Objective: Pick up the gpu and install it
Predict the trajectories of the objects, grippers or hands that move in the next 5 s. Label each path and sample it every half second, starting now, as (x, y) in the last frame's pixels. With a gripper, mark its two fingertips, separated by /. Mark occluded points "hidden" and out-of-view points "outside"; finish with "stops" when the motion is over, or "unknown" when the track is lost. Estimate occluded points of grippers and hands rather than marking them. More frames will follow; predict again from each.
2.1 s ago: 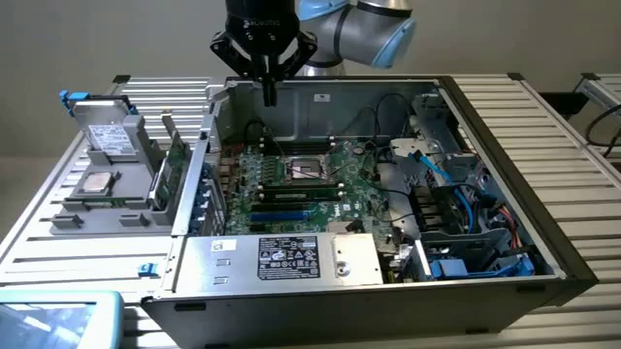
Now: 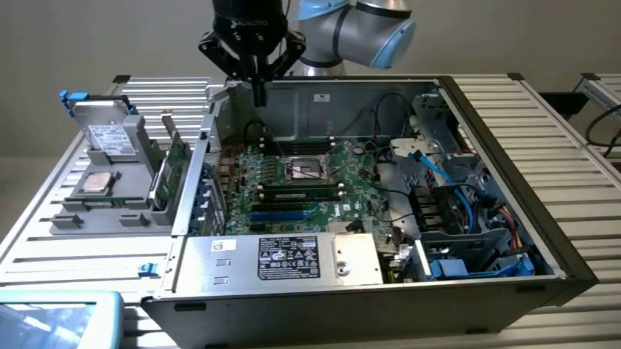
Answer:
gripper: (259, 101)/(258, 101) (243, 101)/(242, 101) (227, 102)/(226, 102) (211, 103)/(209, 103) (195, 105)/(194, 105) (179, 106)/(178, 106) (160, 108)/(159, 108) (148, 110)/(147, 110) (140, 112)/(139, 112) (140, 115)/(139, 115) (142, 118)/(141, 118)

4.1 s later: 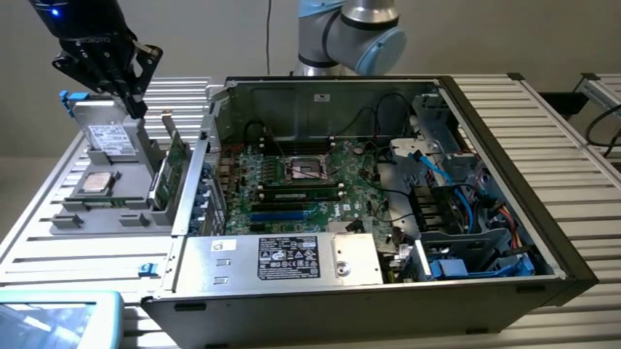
gripper: (140, 113)/(139, 113) (141, 115)/(139, 115) (141, 118)/(140, 118) (141, 117)/(140, 117) (142, 116)/(141, 116) (142, 116)/(141, 116) (145, 116)/(138, 116) (151, 115)/(132, 116) (153, 118)/(130, 119) (153, 123)/(131, 124) (155, 129)/(133, 130)

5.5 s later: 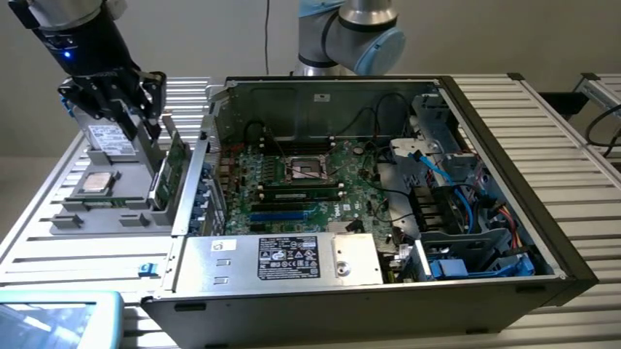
gripper: (156, 134)/(134, 135) (157, 138)/(136, 139) (158, 140)/(136, 142) (159, 140)/(137, 143) (160, 140)/(139, 142) (160, 142)/(139, 144) (161, 146)/(140, 148) (162, 150)/(141, 153) (163, 156)/(143, 158) (166, 160)/(146, 162) (168, 164)/(148, 166)

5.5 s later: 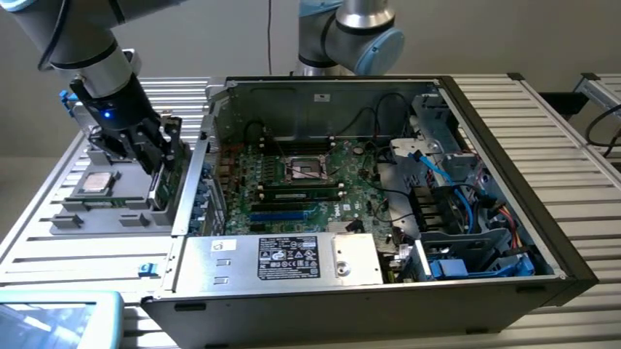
gripper: (171, 166)/(151, 169) (173, 170)/(153, 172) (175, 172)/(156, 175) (177, 173)/(157, 175) (176, 173)/(157, 175) (178, 174)/(159, 176) stops

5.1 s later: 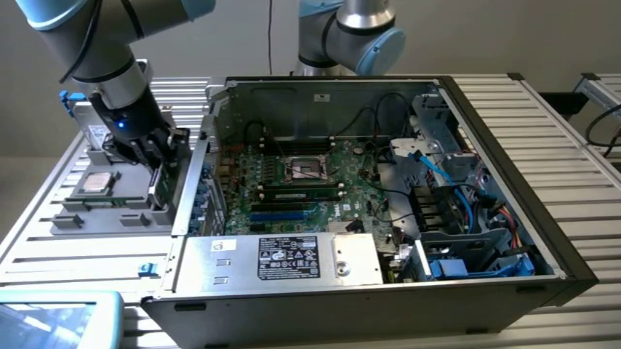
green graphics card: (168, 171) (165, 166) (161, 159) (157, 152) (152, 142) (147, 132) (142, 121) (139, 112) (139, 104) (147, 100) (160, 100)
gripper: (173, 172)/(162, 173) (170, 167)/(159, 168) (167, 161)/(156, 162) (163, 153)/(152, 154) (159, 143)/(147, 144) (154, 133)/(141, 133) (149, 122)/(136, 123) (148, 110)/(134, 111) (147, 100)/(133, 100) (153, 97)/(139, 96) (167, 96)/(153, 96)

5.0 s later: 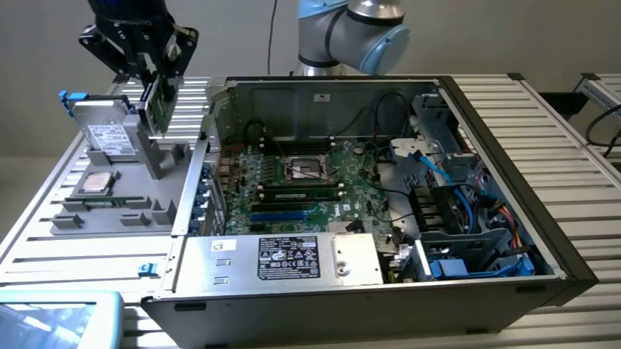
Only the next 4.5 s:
green graphics card: (160, 100) (171, 95) (182, 91) (196, 87) (211, 83) (228, 82) (248, 81) (267, 82) (284, 83) (299, 84)
gripper: (167, 96)/(153, 96) (178, 91)/(164, 91) (192, 86)/(178, 86) (207, 82)/(192, 82) (223, 79)/(208, 79) (239, 78)/(224, 77) (255, 77)/(241, 77) (272, 77)/(258, 77) (289, 78)/(275, 77) (302, 80)/(288, 80)

